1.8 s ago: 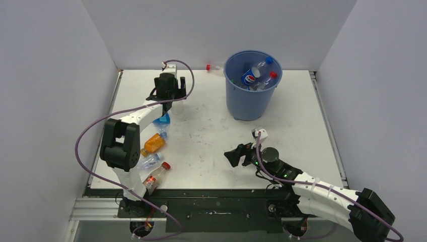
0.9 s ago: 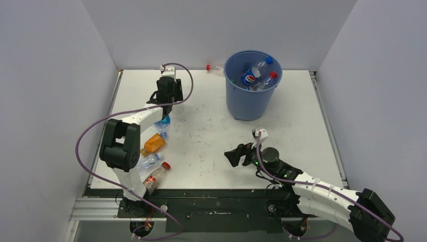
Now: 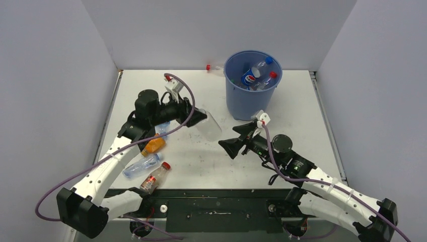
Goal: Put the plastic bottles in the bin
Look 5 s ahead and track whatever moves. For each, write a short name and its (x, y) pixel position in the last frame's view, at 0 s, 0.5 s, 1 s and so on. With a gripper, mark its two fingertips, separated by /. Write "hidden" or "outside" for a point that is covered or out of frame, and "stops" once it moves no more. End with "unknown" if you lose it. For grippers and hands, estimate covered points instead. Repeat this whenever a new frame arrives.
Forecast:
clear jar with silver lid: (208, 126) (216, 150) (216, 154) (225, 145) (224, 137) (216, 136) (213, 140) (214, 143) stops
robot's left gripper: (199, 110)/(206, 114) (213, 133)/(213, 140) (214, 136)/(214, 144) (210, 131)/(213, 148) (213, 135)/(213, 154) (213, 135)/(213, 156) (217, 142)/(216, 157) (216, 145)/(216, 161) stops
robot's right gripper: (219, 141)/(232, 128) (214, 152)/(223, 135) (208, 159)/(215, 144) (212, 153)/(218, 141) (219, 136)/(222, 122) (209, 141)/(210, 128) (203, 143)/(206, 128) (213, 128)/(223, 109) (203, 127)/(219, 113) (206, 131)/(219, 120) (209, 130)/(216, 123)

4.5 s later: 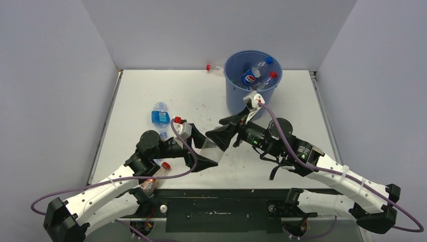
clear jar with silver lid: (214, 146) (214, 144) (231, 116) (260, 71) (258, 72) hidden hidden hidden (254, 74) stops
robot's left gripper: (217, 146)/(218, 161) (217, 145)/(218, 160) (212, 137)/(216, 159) (201, 125)/(210, 146) (198, 124)/(210, 142) (199, 124)/(210, 143) (200, 125)/(212, 143) (196, 123)/(209, 140) (169, 114)/(191, 118) (145, 117)/(165, 111) (146, 120)/(162, 111)
robot's right gripper: (207, 132)/(219, 120) (209, 130)/(216, 123) (213, 124)/(222, 117) (261, 55)/(277, 56) (254, 51)/(265, 53) (250, 61)/(261, 63) (246, 66)/(259, 68) (245, 51)/(263, 55) (234, 86)/(250, 83) (223, 146)/(237, 140) (223, 151)/(236, 146)

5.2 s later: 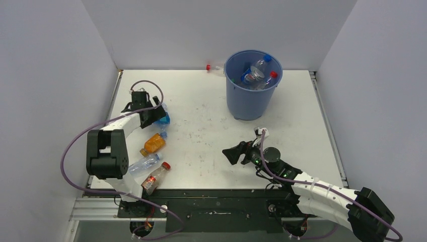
crushed bottle with blue label: (162, 120) (168, 119) (179, 120) (184, 119) (185, 118) (187, 119) (198, 118) (217, 115) (208, 121) (202, 125) (200, 127)
robot's left gripper: (151, 123)/(165, 115) (161, 123)/(165, 121) (170, 114)/(170, 114) (184, 124)/(184, 123) (185, 126)/(185, 125) (189, 128)/(189, 128) (176, 128)/(182, 124) (173, 115)/(193, 130) (201, 135)/(206, 153) (207, 135)/(208, 139) (206, 135)/(206, 136)
robot's right gripper: (223, 150)/(236, 146) (224, 149)/(236, 145) (225, 147)/(238, 143) (202, 152)/(215, 143) (192, 145)/(203, 136) (192, 146)/(196, 142) (201, 146)/(205, 143) (224, 139)/(229, 136) (219, 148)/(223, 146) (214, 151)/(218, 149) (210, 151)/(222, 144)

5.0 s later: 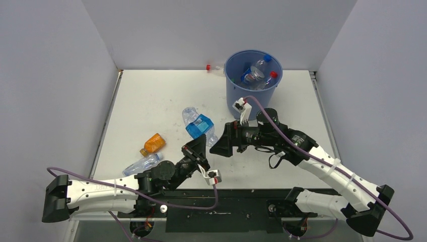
crushed bottle with blue label: (200, 127) (208, 130) (219, 147) (222, 151) (222, 152) (238, 114) (260, 73) (271, 63) (269, 68) (263, 62) (266, 54)
blue bin: (252, 85) (252, 85) (252, 85) (252, 85) (252, 85) (252, 85) (252, 85) (252, 85) (252, 84) (245, 79) (244, 78)
Pepsi bottle with blue cap: (256, 70) (256, 70) (256, 70) (256, 70) (256, 70) (256, 70) (256, 70) (255, 70) (254, 69) (241, 63) (240, 62)
clear bottle with red cap: (266, 82) (266, 82) (266, 82) (266, 82) (266, 82) (266, 82) (266, 82) (266, 82) (265, 82) (258, 76) (257, 74)
robot's left gripper: (206, 135)/(206, 136) (205, 127)/(206, 129) (220, 146)/(220, 147) (220, 146)/(220, 147) (219, 146)/(220, 147) (209, 134)/(216, 151) (197, 123)/(209, 138) stops
robot's right gripper: (210, 150)/(222, 143) (242, 130)/(254, 113) (221, 125)/(234, 110) (214, 130)/(223, 119) (215, 130)/(219, 126) (235, 97)/(241, 93) (282, 45)/(290, 48) (294, 42)/(301, 46) (289, 47)/(295, 51) (278, 51)/(283, 55) (279, 45)/(284, 48)

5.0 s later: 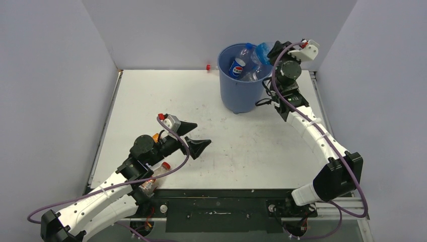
crushed bottle with blue label: (266, 53) (246, 47) (238, 60) (237, 67) (239, 68) (240, 68) (247, 68) (258, 63) (256, 63) (247, 62) (246, 59)
Pepsi bottle with blue cap: (240, 62) (239, 64) hidden hidden hidden (239, 64) (239, 64) (240, 63) (235, 64) (230, 66) (230, 66)
robot's right gripper: (278, 43)/(284, 46) (258, 31)/(265, 33) (239, 52)/(245, 53) (238, 53)/(244, 54) (245, 53)/(251, 54) (241, 57)/(247, 58) (249, 56)/(255, 57) (275, 41)/(281, 44) (260, 53)/(266, 55) (252, 41)/(258, 43) (250, 52)/(256, 53)

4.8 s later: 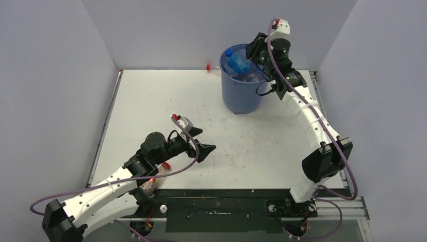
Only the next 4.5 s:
crushed bottle with blue label: (239, 61) (261, 55) (251, 63) (249, 68) (247, 72) stops
small orange bottle: hidden hidden hidden hidden hidden hidden hidden (156, 144) (159, 143) (167, 138)
robot's left gripper: (203, 130)/(216, 145) (203, 130)/(216, 145) (203, 130)/(216, 145) (203, 130)/(216, 145) (203, 130)/(216, 145) (181, 123)/(201, 129) (145, 136)/(165, 131) (144, 140)/(164, 139) (148, 141)/(164, 141) (161, 134)/(174, 132)
robot's right gripper: (248, 47)/(254, 48) (272, 42)/(278, 44) (261, 49)/(266, 51) (251, 60)/(260, 62) (250, 53)/(267, 58) (252, 88)/(269, 89) (238, 136)/(252, 136) (230, 140)/(244, 138) stops

